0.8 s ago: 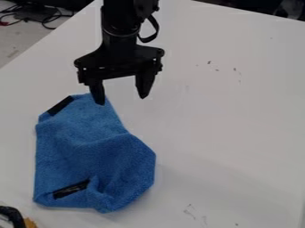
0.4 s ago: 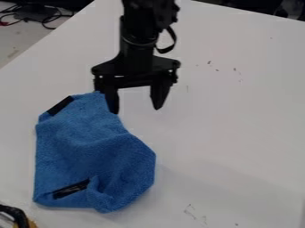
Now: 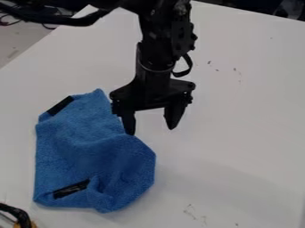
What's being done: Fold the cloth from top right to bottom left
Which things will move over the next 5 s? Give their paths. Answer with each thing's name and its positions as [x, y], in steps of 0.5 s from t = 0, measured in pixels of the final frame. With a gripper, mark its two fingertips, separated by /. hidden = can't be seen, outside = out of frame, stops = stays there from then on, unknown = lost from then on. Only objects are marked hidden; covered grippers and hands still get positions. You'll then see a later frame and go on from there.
blue cloth: [90, 154] [88, 156] [86, 158] [87, 158] [105, 154] [145, 141] [181, 121] [173, 117] [145, 129] [132, 144] [127, 148]
black robot gripper: [131, 134]/[171, 129] [128, 154]/[166, 148] [125, 174]/[160, 167] [130, 176]/[153, 171] [149, 155]/[164, 151] [185, 126]/[197, 123] [200, 94]/[214, 92] [174, 86]/[188, 83] [124, 110]/[138, 106] [91, 141]/[104, 137] [81, 152]/[94, 149]

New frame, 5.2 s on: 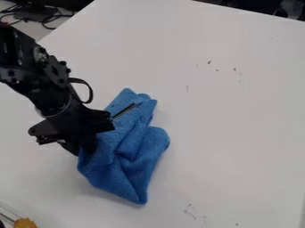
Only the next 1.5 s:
blue cloth: [125, 149] [117, 150] [117, 152] [117, 153]
black robot gripper: [79, 156]/[91, 152] [66, 134]/[100, 129] [100, 103]/[140, 102] [149, 87]/[191, 89]

